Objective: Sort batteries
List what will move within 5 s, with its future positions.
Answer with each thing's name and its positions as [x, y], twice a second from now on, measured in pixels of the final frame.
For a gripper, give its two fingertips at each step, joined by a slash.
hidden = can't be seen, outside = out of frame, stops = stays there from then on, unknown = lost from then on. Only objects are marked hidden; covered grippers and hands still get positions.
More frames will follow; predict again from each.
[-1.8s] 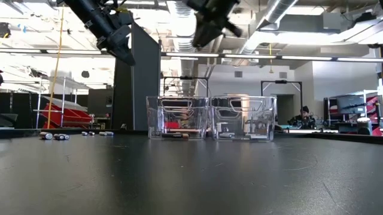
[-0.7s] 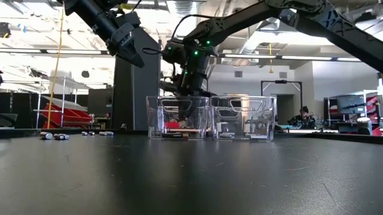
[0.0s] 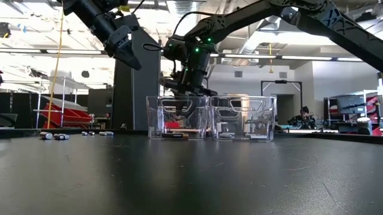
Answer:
right gripper: [178, 118]/[186, 119] [181, 115]/[190, 116] [207, 57]/[215, 59] [284, 51]/[295, 57] outside outside outside outside outside outside [350, 24]/[354, 27]

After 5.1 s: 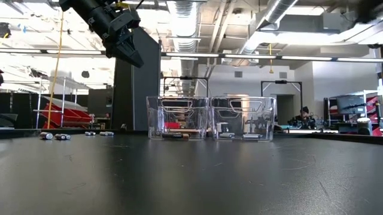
silver battery: [352, 25] [239, 41] [214, 87] [224, 117] [231, 121] [232, 124] [233, 134] stops
left gripper: [139, 67]/[144, 64] [139, 66]/[142, 63] [129, 59]/[132, 56] [126, 62]/[130, 59] [129, 64]/[133, 62] [130, 67]/[133, 64] [130, 67]/[133, 64] [130, 67]/[133, 64] [125, 70]/[128, 68] [122, 72]/[125, 70] [118, 73]/[121, 71]
right gripper: [350, 24]/[354, 27] [234, 41]/[239, 44] [209, 88]/[214, 90] [222, 117]/[226, 118] [229, 121]/[233, 123] [231, 124]/[233, 125] [231, 134]/[233, 135] [230, 122]/[233, 124] [235, 100]/[239, 102] [256, 60]/[261, 62] [282, 82]/[290, 86]

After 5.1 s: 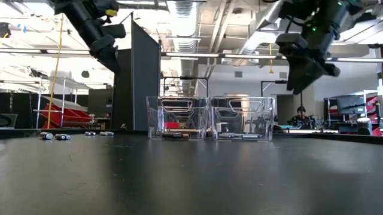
left gripper: [117, 73]/[120, 72] [116, 97]/[119, 94] [108, 123]/[113, 121] [108, 127]/[114, 125] [109, 128]/[116, 126] [108, 132]/[116, 131] [108, 134]/[116, 134] [108, 134]/[116, 134] [108, 135]/[115, 134] [108, 135]/[115, 134] [109, 132]/[116, 131]
right gripper: [288, 90]/[296, 94] [279, 96]/[287, 101] [278, 95]/[287, 100] [275, 92]/[282, 98] [271, 89]/[278, 96] stops

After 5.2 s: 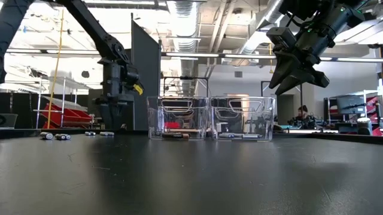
dark battery with silver end: [109, 133] [109, 133] [109, 133] [109, 133] [109, 133] [102, 134] [98, 134] stops
left gripper: [109, 130]/[117, 129] [113, 125]/[119, 124] [114, 125]/[119, 123] [114, 127]/[117, 125] [111, 130]/[114, 129] [105, 135]/[108, 132] stops

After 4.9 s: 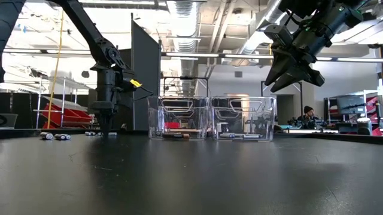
silver battery: [109, 134] [109, 127] [116, 108] [159, 86] [203, 71] [230, 102] [231, 120] [235, 134] stops
left gripper: [105, 137]/[108, 134] [105, 130]/[108, 128] [113, 110]/[116, 108] [157, 87]/[160, 86] [202, 72]/[206, 71] [229, 103]/[232, 101] [229, 119]/[232, 117] [228, 120]/[235, 117] [217, 101]/[223, 98] [187, 75]/[191, 73] [145, 71]/[149, 69]

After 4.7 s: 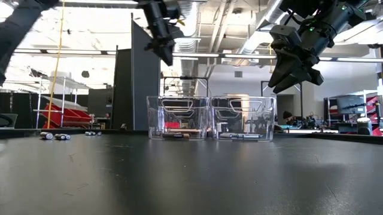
dark battery with silver end: [98, 134] [98, 134] [98, 134] [98, 134] [98, 134] [98, 134] [98, 134] [100, 134] [101, 134] [102, 133] [105, 130]
silver and black battery: [88, 133] [88, 133] [88, 133] [88, 133] [88, 133] [88, 133] [83, 133] [71, 134] [59, 134] [54, 134] [54, 134]
left gripper: [168, 66]/[172, 64] [124, 75]/[129, 73] [105, 94]/[111, 94] [100, 102]/[111, 101] [102, 117]/[114, 116] [99, 130]/[112, 128] [96, 133]/[108, 132] [94, 135]/[107, 133] [93, 136]/[106, 134] [96, 135]/[107, 133] [101, 132]/[109, 131]

